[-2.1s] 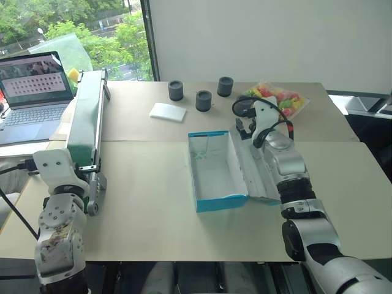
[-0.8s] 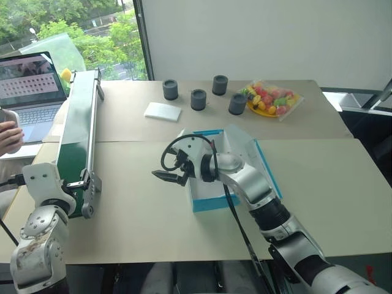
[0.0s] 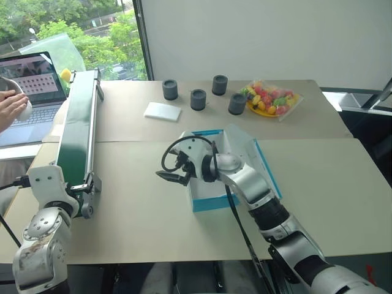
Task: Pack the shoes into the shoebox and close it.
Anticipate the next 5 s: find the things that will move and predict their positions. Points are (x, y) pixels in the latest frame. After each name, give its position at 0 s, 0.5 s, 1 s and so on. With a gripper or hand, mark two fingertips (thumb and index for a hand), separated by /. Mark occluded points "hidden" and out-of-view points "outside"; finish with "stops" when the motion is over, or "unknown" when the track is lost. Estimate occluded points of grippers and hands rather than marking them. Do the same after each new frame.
gray shoe with white sole: (15, 99) (21, 95) (41, 74) (49, 70) (78, 75) (78, 89) (75, 103) (73, 121) (69, 140) (66, 157) (63, 164)
left gripper: (47, 174)/(90, 171) (47, 174)/(90, 171) (48, 174)/(90, 172) (52, 173)/(94, 171) (52, 172)/(94, 171) (49, 175)/(92, 173) (43, 177)/(87, 176) (43, 178)/(86, 177) (42, 179)/(85, 177) (42, 180)/(84, 178) (49, 179)/(79, 178)
human hand: (15, 92)/(25, 95) (21, 88)/(31, 92) (42, 68)/(49, 71) (49, 65)/(57, 67) (72, 64)/(86, 70) outside outside outside outside outside outside

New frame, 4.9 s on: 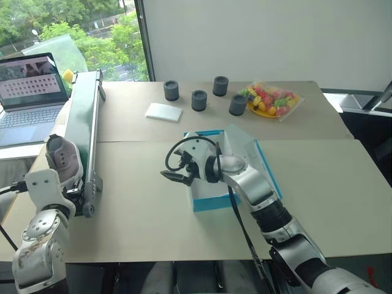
gray shoe with white sole: (64, 163) (56, 170) (54, 170) (51, 170) (76, 134) (143, 119) (154, 118) (169, 117) (187, 110) (205, 103) (216, 128)
left gripper: (47, 179)/(80, 178) (58, 179)/(76, 178) (59, 179)/(73, 178) (59, 178)/(72, 176) (79, 148)/(93, 149) (137, 138)/(154, 144) (148, 139)/(165, 144) (152, 141)/(169, 148) (146, 142)/(164, 151) (140, 144)/(159, 155) (143, 155)/(160, 169)
right gripper: (160, 172)/(174, 152) (159, 171)/(173, 151) (159, 171)/(173, 151) (160, 170)/(175, 150) (156, 151)/(172, 138) (157, 115)/(167, 123) (154, 112)/(166, 129) (156, 106)/(167, 122) (177, 101)/(184, 113) (199, 95)/(202, 104) (210, 120)/(212, 123)

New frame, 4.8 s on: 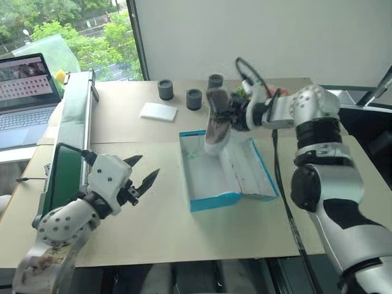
gray shoe with white sole: (217, 122) (213, 137) (209, 153) (207, 163) stops
gray shoe with white sole: hidden hidden hidden hidden hidden hidden (54, 83) (77, 86) (75, 99) (72, 114) (69, 132)
left gripper: (143, 155)/(160, 168) (144, 156)/(161, 170) (146, 157)/(162, 172) (137, 152)/(155, 166) (87, 151)/(114, 157) (34, 167)/(72, 164) (35, 171)/(75, 168) (36, 172)/(76, 170) (38, 175)/(78, 173) (40, 177)/(80, 176) (40, 179)/(81, 178)
right gripper: (211, 115)/(214, 119) (207, 128)/(210, 129) (203, 140)/(207, 140) (196, 133)/(201, 130) (175, 134)/(182, 123) (153, 171)/(161, 149) (151, 174)/(162, 151) (154, 173)/(165, 150) (154, 171)/(165, 149) (156, 180)/(166, 156) (157, 185)/(165, 160)
human hand: outside outside outside outside outside outside (50, 76)/(62, 77) (26, 120)/(35, 123) outside outside outside

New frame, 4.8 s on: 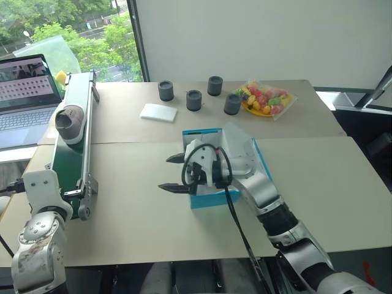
gray shoe with white sole: (70, 124) (67, 145) (65, 163) (61, 161) (71, 128) (153, 112) (158, 113) (164, 105) (184, 90) (204, 113) (206, 160)
left gripper: (40, 178)/(81, 178) (40, 180)/(81, 180) (42, 182)/(80, 181) (47, 175)/(75, 173) (60, 146)/(85, 146) (139, 134)/(162, 133) (144, 135)/(167, 135) (143, 133)/(168, 134) (138, 138)/(171, 145) (134, 157)/(161, 176) (134, 160)/(160, 182)
right gripper: (158, 186)/(165, 160) (156, 184)/(164, 158) (154, 181)/(164, 156) (154, 171)/(165, 148) (154, 146)/(167, 133) (152, 111)/(162, 125) (154, 107)/(164, 123) (163, 107)/(168, 114) (183, 89)/(187, 96) (203, 113)/(205, 117) (204, 157)/(207, 160)

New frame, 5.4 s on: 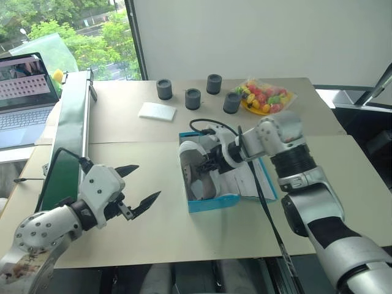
gray shoe with white sole: (207, 165) (206, 165) (216, 160) (215, 163) (216, 160) (215, 160) (214, 160) (216, 160) (215, 160) (214, 160) (218, 161)
gray shoe with white sole: (198, 171) (200, 175) (209, 168) (206, 172) (208, 167) (207, 167) (206, 167) (207, 168) (207, 168) (206, 168) (210, 168)
blue shoebox with hinged lid: (224, 170) (222, 169) (230, 162) (229, 166) (230, 161) stops
left gripper: (139, 165)/(161, 191) (145, 161)/(166, 187) (148, 160)/(168, 187) (148, 159)/(169, 186) (147, 156)/(168, 182) (147, 154)/(167, 180) (147, 155)/(167, 181) (145, 156)/(165, 182) (144, 156)/(165, 182) (144, 153)/(165, 178) (151, 155)/(170, 181)
right gripper: (195, 167)/(199, 168) (196, 171)/(200, 171) (208, 164)/(211, 164) (200, 166)/(204, 165) (196, 146)/(199, 143) (194, 138)/(197, 136) (192, 146)/(195, 145) (193, 158)/(196, 156) (193, 155)/(196, 152) (192, 131)/(196, 129) (260, 176)/(264, 173)

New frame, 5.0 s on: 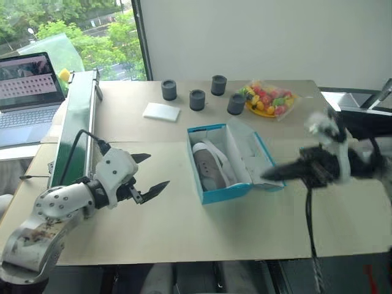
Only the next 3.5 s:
blue shoebox with hinged lid: (233, 161) (233, 161) (233, 161) (232, 161) (237, 156) (232, 150) (218, 154) (213, 162)
left gripper: (151, 155)/(170, 181) (156, 155)/(174, 181) (157, 151)/(174, 179) (158, 148)/(174, 176) (157, 147)/(173, 175) (156, 146)/(173, 173) (154, 145)/(172, 172) (153, 145)/(171, 171)
right gripper: (260, 176)/(264, 173) (259, 206)/(262, 205) (261, 196)/(264, 194) (257, 184)/(261, 182) (266, 164)/(270, 162) (266, 142)/(270, 140) (243, 132)/(248, 130) (200, 152)/(203, 149)

